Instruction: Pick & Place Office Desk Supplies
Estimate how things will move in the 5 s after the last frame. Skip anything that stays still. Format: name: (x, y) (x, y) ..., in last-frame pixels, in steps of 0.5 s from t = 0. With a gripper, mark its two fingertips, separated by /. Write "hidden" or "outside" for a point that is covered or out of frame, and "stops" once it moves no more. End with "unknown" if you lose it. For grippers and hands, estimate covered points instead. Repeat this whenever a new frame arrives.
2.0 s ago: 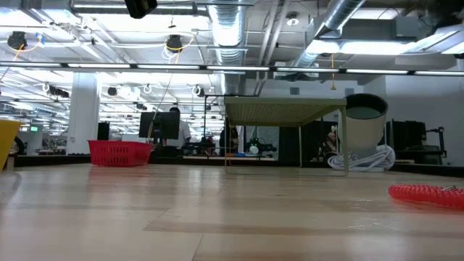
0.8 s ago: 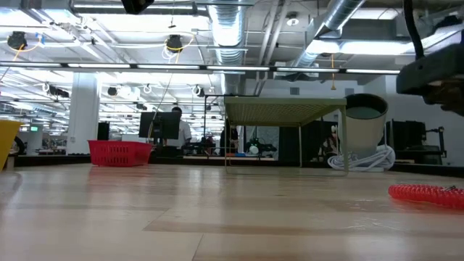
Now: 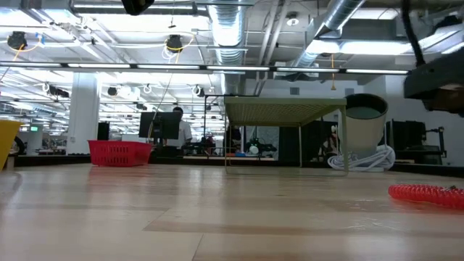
red coiled keychain: (432, 196) (422, 196) (412, 196) (402, 196) (402, 196) (402, 196) (399, 194) (393, 191) (393, 191) (393, 190) (389, 184)
robot's right gripper: outside outside outside outside outside (367, 94)/(397, 105) (426, 169)/outside (407, 190)/(442, 199) (406, 166)/(436, 171) (410, 168)/(439, 173) (403, 193)/(434, 199)

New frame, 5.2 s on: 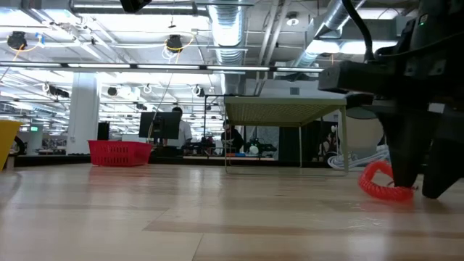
robot's right gripper: (408, 197)/(435, 201) (422, 192)/(426, 192) outside outside outside outside outside outside outside outside outside

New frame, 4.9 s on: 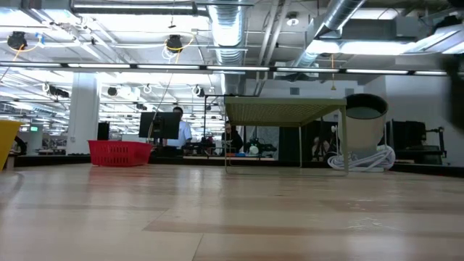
black plastic basket: (463, 94) (328, 7) (295, 31) (281, 64) (278, 90) (277, 100) (275, 99) (273, 98) (275, 99) (274, 102) (274, 104)
robot's right gripper: outside outside (297, 18)/(297, 18) (278, 59)/(278, 59) (274, 97)/(274, 97) (274, 105)/(274, 105) (274, 98)/(274, 98) (273, 100)/(273, 100) stops

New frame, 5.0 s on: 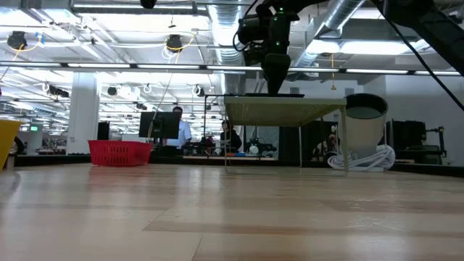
red plastic basket: (120, 153) (120, 153) (120, 153) (120, 153) (120, 153) (120, 153) (120, 153) (120, 153) (120, 153) (122, 153) (130, 139)
robot's left gripper: outside outside (143, 15)/outside (134, 64)/(141, 54) (157, 76)/(163, 71) (143, 110)/(155, 109) (142, 134)/(152, 134) (142, 141)/(152, 141) (142, 143)/(151, 143) (145, 149)/(149, 149) (150, 136)/(150, 136)
robot's right gripper: (271, 100)/(271, 101) (264, 87)/(264, 87) (247, 4)/(256, 15) outside outside outside outside outside outside stops

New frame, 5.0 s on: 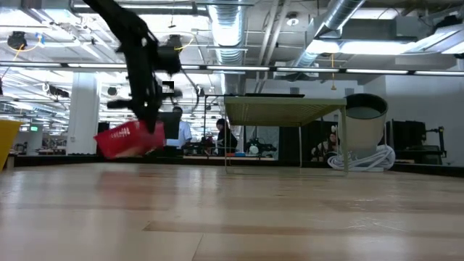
red plastic basket: (130, 139) (151, 85) (191, 67) (187, 79) (157, 88) (130, 115) (115, 143) (128, 152) stops
robot's left gripper: (150, 136)/(150, 136) (165, 78)/(165, 78) (215, 42)/(215, 42) (207, 75)/(207, 75) (177, 80)/(177, 80) (146, 120)/(146, 120) (134, 139)/(135, 139) (145, 135)/(162, 132) (173, 118)/(182, 112) (177, 143)/(187, 142) (174, 155)/(182, 155)

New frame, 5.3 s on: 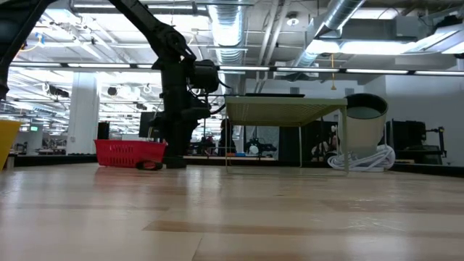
small black stapler: (175, 163) (171, 153) (170, 138) hidden hidden hidden hidden hidden hidden hidden hidden
black looped strap: (149, 165) (149, 165) (149, 165) (149, 165) (149, 165) (149, 165) (149, 165) (149, 165) (155, 159) (159, 141) (153, 102)
robot's left gripper: (177, 155)/(184, 155) (168, 167)/(174, 167) (174, 142)/(175, 142) (136, 119)/(136, 119) (132, 127)/(142, 126) (149, 118)/(151, 112) (173, 115)/(160, 113) (166, 149)/(150, 152) (158, 169)/(148, 172) (173, 145)/(173, 145) (146, 114)/(146, 114)

